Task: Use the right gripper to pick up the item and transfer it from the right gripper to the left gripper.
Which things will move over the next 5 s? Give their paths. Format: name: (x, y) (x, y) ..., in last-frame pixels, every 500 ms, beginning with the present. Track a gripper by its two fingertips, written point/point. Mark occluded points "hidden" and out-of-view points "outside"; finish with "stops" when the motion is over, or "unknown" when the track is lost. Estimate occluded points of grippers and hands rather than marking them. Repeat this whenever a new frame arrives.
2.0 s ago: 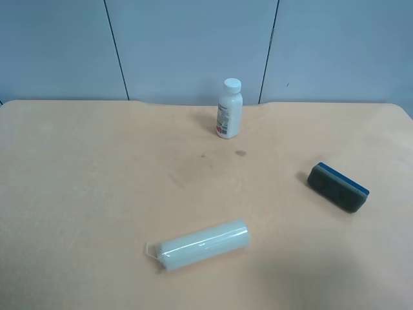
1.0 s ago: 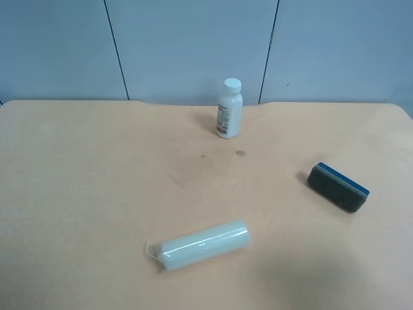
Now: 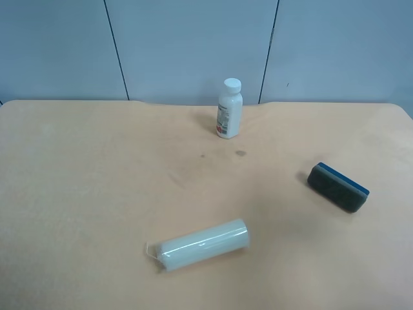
blue whiteboard eraser with dark felt: (338, 187) (338, 187) (338, 187) (338, 187) (338, 187) (338, 187) (338, 187) (338, 188) (337, 190) (308, 167) (277, 142)
right gripper: outside (350, 194)/(353, 159) (351, 212)/(349, 176) (359, 215)/(356, 179) (352, 213)/(357, 182) (342, 211)/(353, 182) (339, 213)/(352, 183) (339, 214)/(352, 186) (341, 205)/(348, 190) (315, 183)/(323, 166) (287, 160)/(295, 140)

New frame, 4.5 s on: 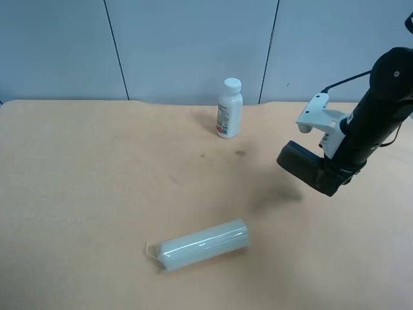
blue whiteboard eraser with dark felt: (310, 168) (278, 143) (246, 118) (220, 94) (198, 86) (165, 90) (148, 83) (132, 76) (122, 72) (115, 74) (110, 81)
left gripper: outside outside outside (29, 105)/(0, 159) (61, 72)/(34, 134) (76, 55)/(55, 128) (85, 40)/(64, 119) (94, 25)/(73, 111) (108, 8)/(91, 104) (115, 0)/(100, 102) (115, 0)/(100, 104)
right gripper: (316, 183)/(324, 167) (289, 161)/(296, 141) (261, 139)/(268, 115) (236, 118)/(243, 90) (214, 111)/(221, 81) (184, 115)/(191, 83) (167, 108)/(174, 76) (150, 102)/(157, 70) (143, 96)/(148, 64) (136, 96)/(140, 63) (129, 101)/(132, 69)

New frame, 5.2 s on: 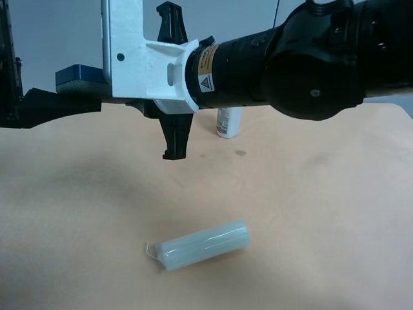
blue whiteboard eraser with dark felt: (107, 85) (99, 75) (92, 65) (84, 56) (84, 51) (85, 50) (86, 48) stops
left gripper: (115, 0)/(101, 105) (112, 6)/(101, 96) (108, 12)/(102, 88) (105, 18)/(102, 80) (103, 38)/(101, 73) (103, 36)/(102, 69) (103, 33)/(102, 64) stops
right gripper: (125, 104)/(128, 71) (119, 96)/(122, 63) (112, 88)/(117, 55) (105, 80)/(111, 47) (105, 76)/(109, 41) (111, 100)/(115, 18) (146, 130)/(158, 21) (200, 148)/(227, 60) (274, 172)/(309, 97) (348, 194)/(380, 119) outside

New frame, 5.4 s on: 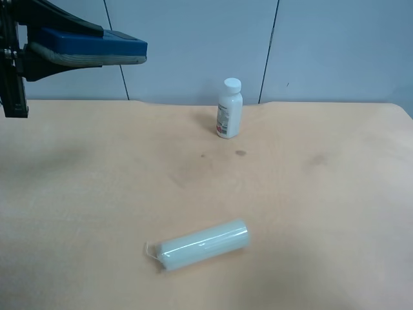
blue whiteboard eraser with dark felt: (88, 48) (90, 49) (90, 49) (75, 69) (61, 89) (48, 98) (53, 119) (63, 136) (66, 142) (90, 174) (90, 174)
left gripper: (103, 32)/(102, 63) (103, 32)/(102, 63) (102, 35)/(100, 63) (88, 61)/(86, 72) (73, 87)/(71, 82) (61, 101)/(57, 88) (66, 124)/(60, 112) (74, 139)/(69, 127) (77, 142)/(70, 128) (75, 145)/(87, 140) (55, 123)/(36, 115)

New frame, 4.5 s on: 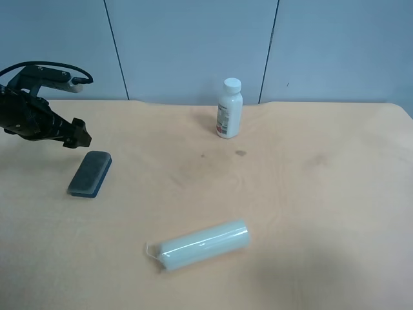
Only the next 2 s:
left gripper: (75, 146)/(89, 141) (56, 124)/(38, 116) (41, 107)/(0, 97) outside outside

